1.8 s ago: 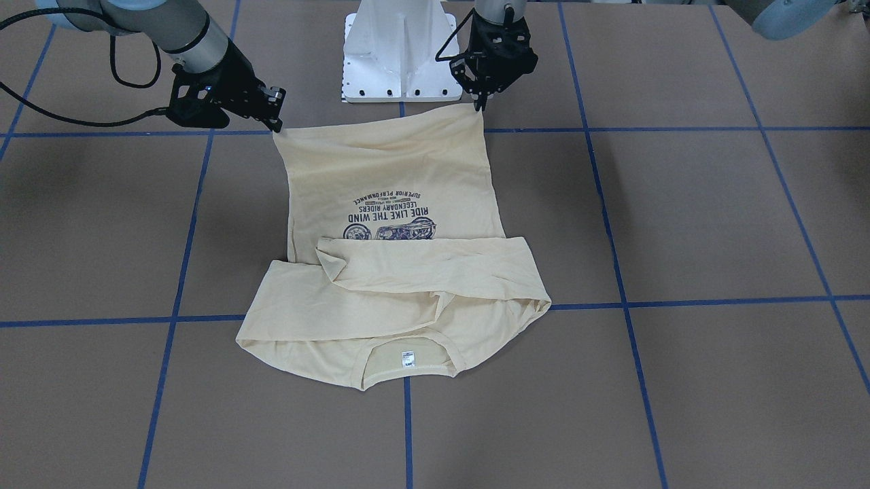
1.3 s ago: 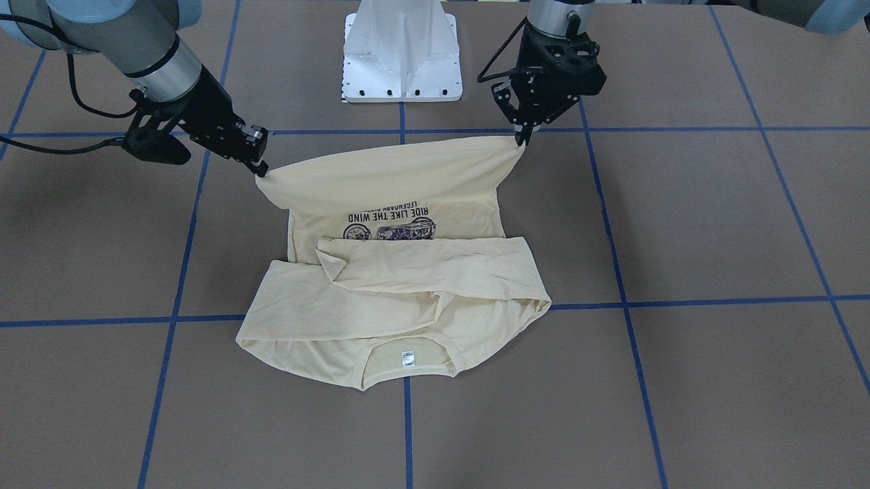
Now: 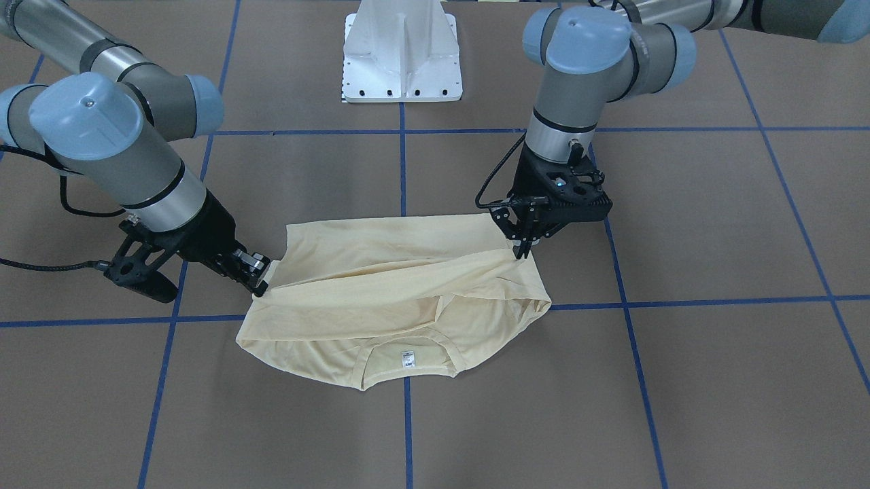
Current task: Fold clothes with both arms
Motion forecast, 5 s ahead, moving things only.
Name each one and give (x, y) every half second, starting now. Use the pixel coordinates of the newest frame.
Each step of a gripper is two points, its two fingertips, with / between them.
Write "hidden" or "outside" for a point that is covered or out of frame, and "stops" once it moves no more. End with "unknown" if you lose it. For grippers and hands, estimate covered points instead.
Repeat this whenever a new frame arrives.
robot's left gripper: (520, 254)/(519, 254) (519, 294)/(518, 294) (530, 323)/(529, 323) (530, 325)/(529, 325) (510, 320)/(509, 320) (503, 314)/(502, 315) (526, 320)/(497, 322) (548, 320)/(497, 324) (565, 285)/(511, 289) (565, 273)/(512, 276) (564, 272)/(510, 275)
robot's right gripper: (263, 291)/(262, 291) (266, 308)/(265, 308) (262, 330)/(261, 330) (260, 343)/(259, 343) (266, 348)/(266, 348) (276, 341)/(276, 341) (288, 346)/(266, 338) (294, 334)/(249, 321) (308, 261)/(266, 254) (321, 238)/(280, 232) (317, 240)/(279, 233)

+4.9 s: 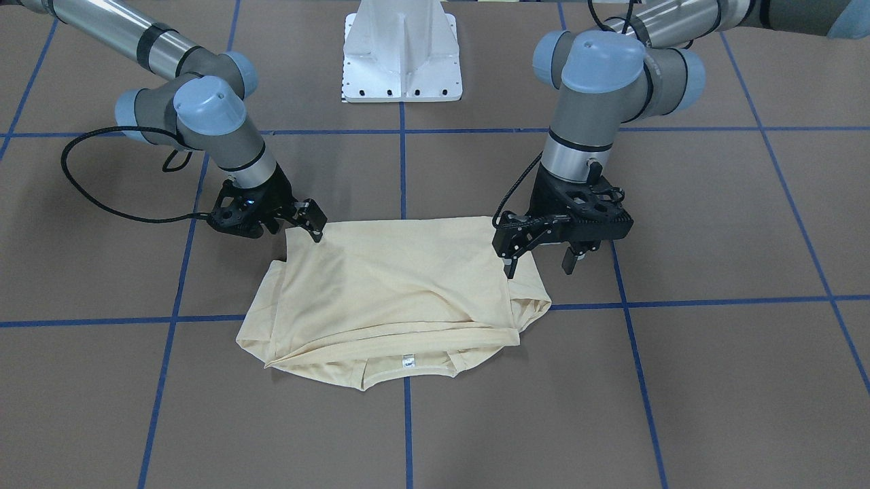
cream T-shirt: (394, 297) (394, 297) (394, 297) (397, 274) (400, 243) (404, 213) (405, 202) stops
robot's left gripper: (564, 272)/(510, 275) (565, 272)/(511, 276) (568, 274)/(515, 278) (570, 273)/(517, 277) (574, 272)/(521, 276) (581, 272)/(529, 277) (581, 272)/(529, 277) (553, 261)/(503, 262) (537, 235)/(495, 230) (535, 227)/(495, 222) (532, 224)/(493, 220)
robot's right gripper: (318, 240)/(279, 232) (316, 239)/(282, 232) (305, 232)/(302, 232) (314, 216)/(313, 216) (350, 159)/(349, 159) (386, 109)/(384, 109) (400, 93)/(382, 92) (395, 128)/(355, 124) (366, 170)/(324, 165) (353, 184)/(311, 180) (351, 188)/(308, 183)

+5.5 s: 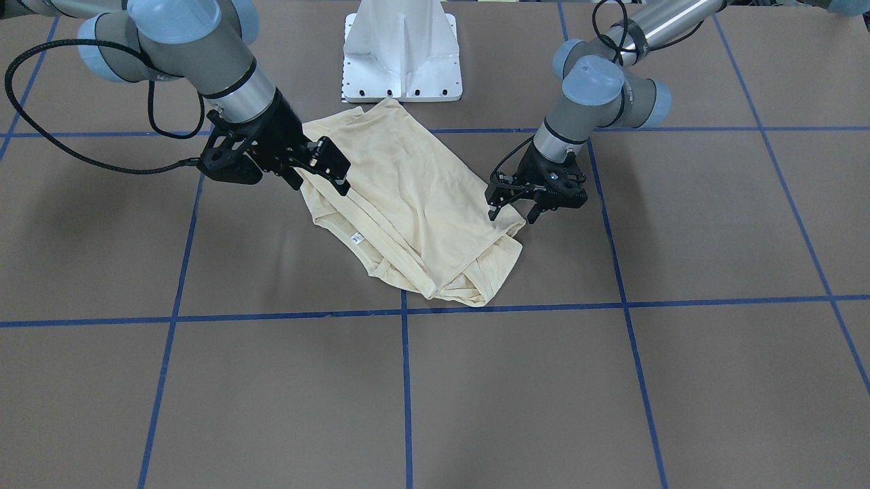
cream T-shirt: (406, 202) (406, 202) (406, 202) (407, 205) (409, 210) (412, 220) (417, 242) (424, 257) (431, 266) (436, 272) (436, 272)
robot's left gripper: (528, 222)/(491, 218) (525, 222)/(492, 218) (510, 222)/(503, 221) (505, 220)/(505, 219) (502, 229)/(501, 229) (502, 266)/(501, 266) (497, 308)/(496, 308) (496, 338)/(495, 338) (503, 346)/(502, 346) (530, 351)/(496, 351) (568, 316)/(517, 312)
robot's right gripper: (345, 192)/(302, 188) (344, 193)/(301, 189) (342, 195)/(299, 190) (340, 197)/(297, 192) (335, 201)/(292, 195) (329, 208)/(286, 201) (322, 213)/(280, 206) (315, 219)/(273, 210) (312, 221)/(270, 212) (309, 230)/(263, 224) (318, 230)/(266, 229)

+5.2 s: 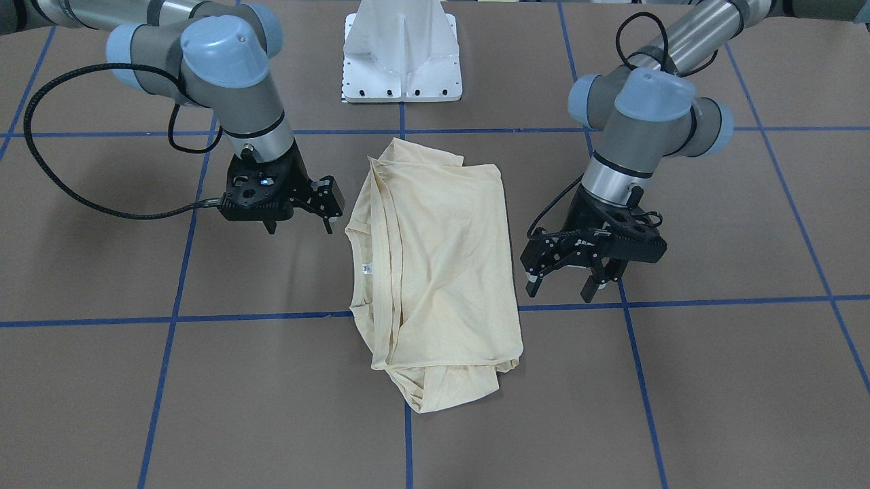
robot's left gripper: (581, 301)/(530, 295) (601, 283)/(548, 276) stops
robot's right gripper: (330, 231)/(277, 232) (375, 241)/(324, 244) (387, 243)/(339, 246) (392, 243)/(345, 246) (391, 244)/(344, 248) (389, 245)/(343, 249) (387, 245)/(342, 249) (371, 252)/(325, 257) (350, 260)/(302, 265) (356, 256)/(307, 263) (390, 235)/(343, 244)

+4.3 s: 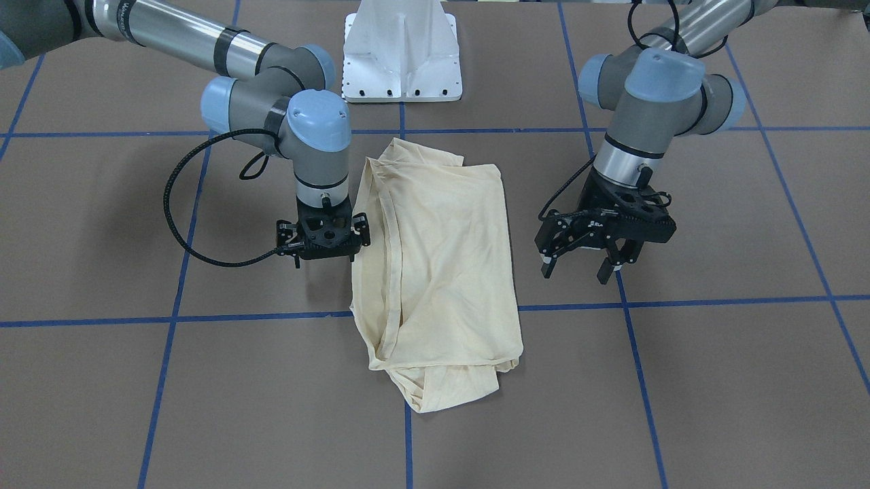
robot's right gripper: (349, 259)/(301, 265) (381, 242)/(333, 250) (404, 226)/(358, 236) (403, 236)/(365, 245) (408, 246)/(379, 253) (405, 248)/(376, 255) (398, 251)/(371, 257) (390, 258)/(366, 263) (389, 259)/(366, 264) (386, 261)/(370, 264) (385, 260)/(374, 263)

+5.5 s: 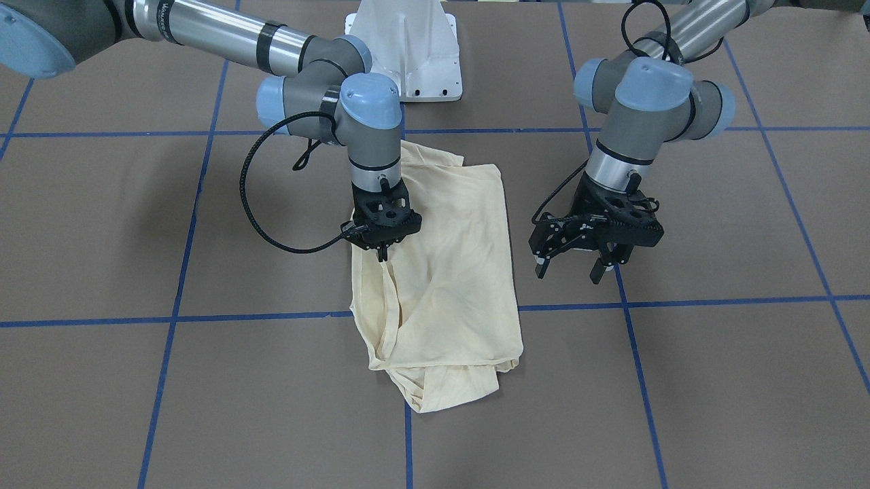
robot's right gripper: (383, 259)/(380, 260) (379, 260)/(378, 260) (365, 262)/(365, 262) (358, 263)/(357, 263) (354, 265)/(354, 265) (367, 264)/(343, 269) (391, 273)/(341, 285) (416, 311)/(373, 317) (401, 333)/(371, 333) (396, 333)/(369, 334) (387, 334)/(376, 334)

